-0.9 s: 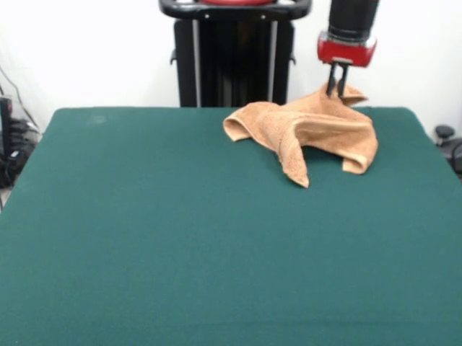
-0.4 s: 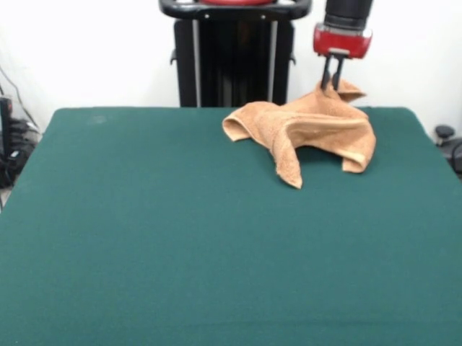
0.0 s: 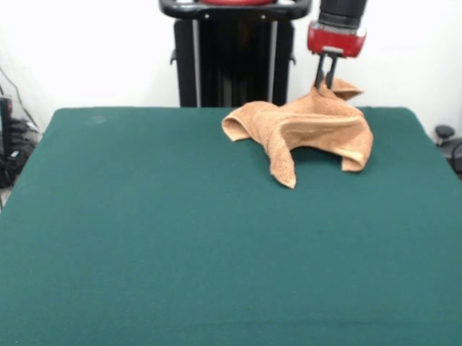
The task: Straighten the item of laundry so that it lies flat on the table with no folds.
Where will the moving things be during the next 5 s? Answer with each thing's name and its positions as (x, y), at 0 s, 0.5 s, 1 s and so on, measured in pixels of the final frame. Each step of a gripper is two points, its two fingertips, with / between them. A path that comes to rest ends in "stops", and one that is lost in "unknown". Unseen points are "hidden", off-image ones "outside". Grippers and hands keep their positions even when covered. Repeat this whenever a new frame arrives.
gripper: (324, 89)/(324, 89) (323, 86)/(323, 86) (324, 84)/(324, 84) (329, 83)/(329, 82) (334, 82)/(334, 82) (347, 85)/(326, 81) (347, 84)/(326, 81) (338, 77)/(316, 73) (305, 86)/(282, 81) (303, 109)/(279, 104) (310, 124)/(287, 118)

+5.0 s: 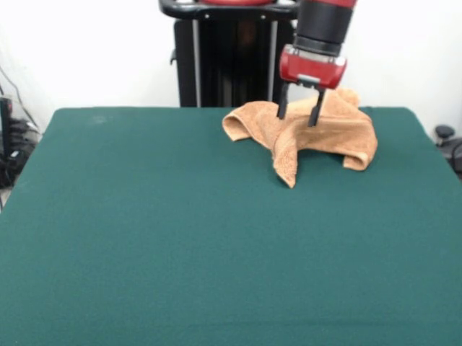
gripper: (310, 125)/(287, 119) (303, 137)/(280, 131) (289, 148)/(267, 142) (289, 157)/(266, 150) (292, 159)/(268, 152) (294, 169)/(271, 163) (290, 178)/(268, 172) (290, 178)/(268, 172) (291, 178)/(268, 172) (286, 177)/(286, 177) (286, 177)/(286, 177)

